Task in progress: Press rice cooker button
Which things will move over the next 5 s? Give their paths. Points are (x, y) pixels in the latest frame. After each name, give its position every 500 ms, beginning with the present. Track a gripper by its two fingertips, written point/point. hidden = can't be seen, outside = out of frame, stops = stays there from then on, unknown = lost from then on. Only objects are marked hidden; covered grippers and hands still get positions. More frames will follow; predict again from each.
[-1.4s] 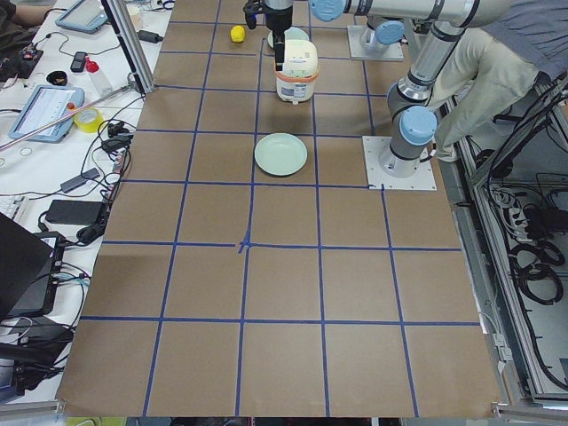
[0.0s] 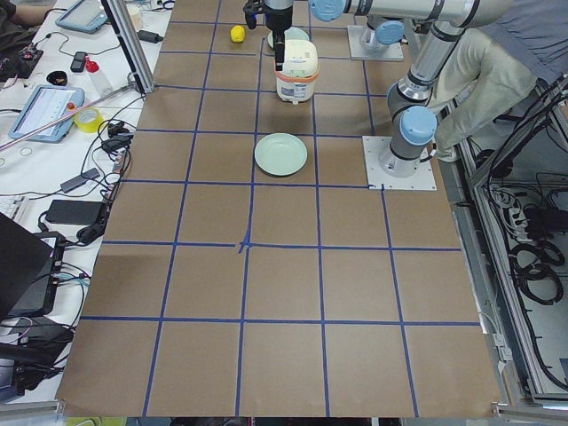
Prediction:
right gripper: (282, 20)/(282, 18) (282, 20)/(282, 18) (282, 20)/(282, 18) (283, 21)/(283, 19) (284, 24)/(284, 22) (285, 27)/(285, 25) (287, 31)/(287, 29) (289, 35)/(289, 33) (291, 39)/(291, 38) (292, 40)/(292, 38) (287, 31)/(287, 29)

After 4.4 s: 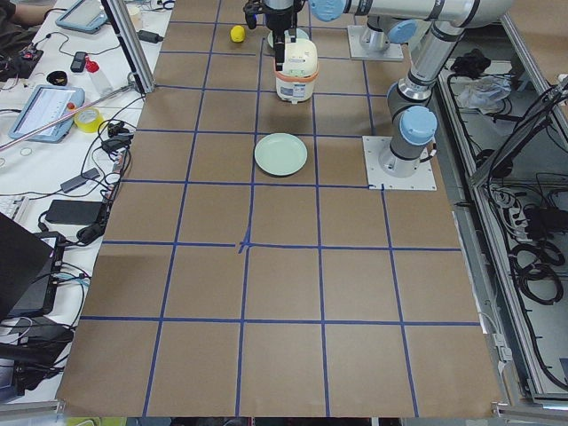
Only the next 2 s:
right gripper: (293, 43)/(293, 41) (288, 33)/(288, 32) (285, 26)/(285, 25) (284, 24)/(284, 22) (283, 21)/(283, 19)

